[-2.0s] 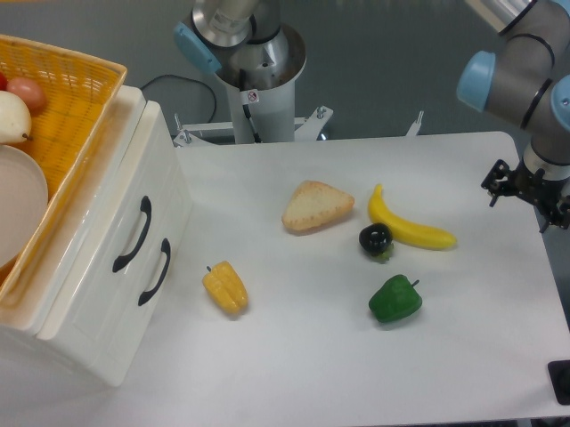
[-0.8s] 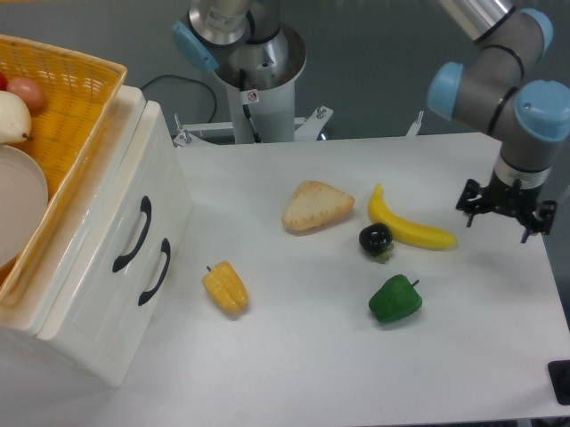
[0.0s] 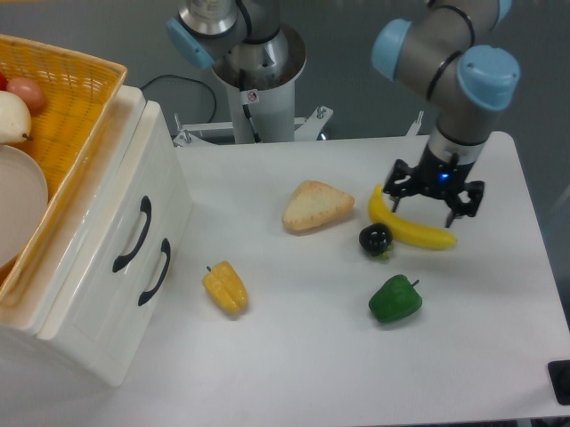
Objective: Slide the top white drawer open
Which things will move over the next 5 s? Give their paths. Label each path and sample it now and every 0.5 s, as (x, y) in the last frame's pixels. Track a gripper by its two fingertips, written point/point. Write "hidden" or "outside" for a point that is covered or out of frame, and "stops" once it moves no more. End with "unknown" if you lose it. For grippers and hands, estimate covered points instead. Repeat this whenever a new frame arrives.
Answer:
gripper: (446, 219)/(396, 205) (378, 215)/(330, 199) (310, 231)/(259, 214) (260, 230)/(210, 208) (226, 236)/(175, 211) (206, 241)/(156, 216) (195, 246)/(146, 220) (183, 251)/(137, 226) (176, 249)/(139, 229) (172, 247)/(139, 229) (166, 245)/(138, 229)

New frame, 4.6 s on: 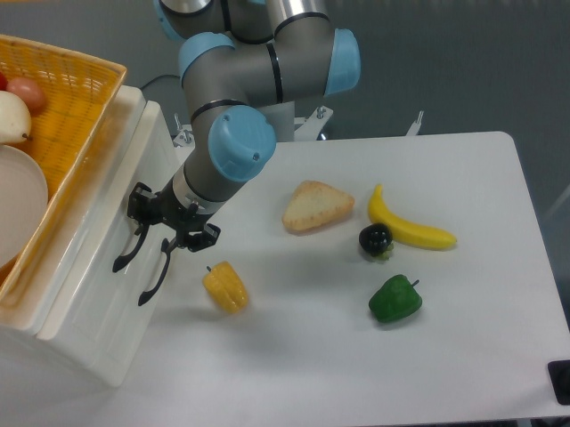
top white drawer: (59, 224) (60, 225) (60, 225) (61, 225) (62, 226) (66, 227) (72, 228) (79, 230) (92, 233) (105, 235) (116, 237)
gripper: (171, 247)/(139, 229) (164, 244)/(138, 229) (160, 242)/(138, 230) (157, 240)/(140, 231) (157, 239)/(141, 230) (158, 239)/(144, 231) (163, 240)/(150, 233) (169, 244)/(156, 236) (185, 248)/(171, 241) (198, 249)/(185, 243) (213, 250)/(200, 243)

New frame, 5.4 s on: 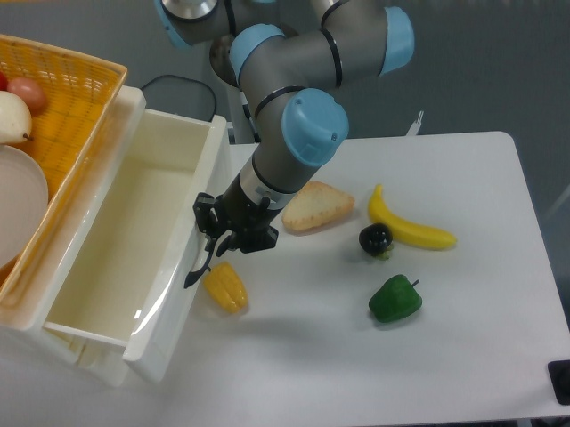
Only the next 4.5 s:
top white drawer: (126, 238) (135, 241) (140, 241) (144, 242) stops
gripper: (221, 252)/(207, 246) (228, 254)/(215, 248) (234, 256)/(222, 250) (237, 256)/(226, 250) (243, 255)/(232, 250) (255, 260)/(231, 248) (298, 266)/(247, 241) (370, 275)/(314, 257) (436, 262)/(388, 237) (451, 282)/(406, 255)

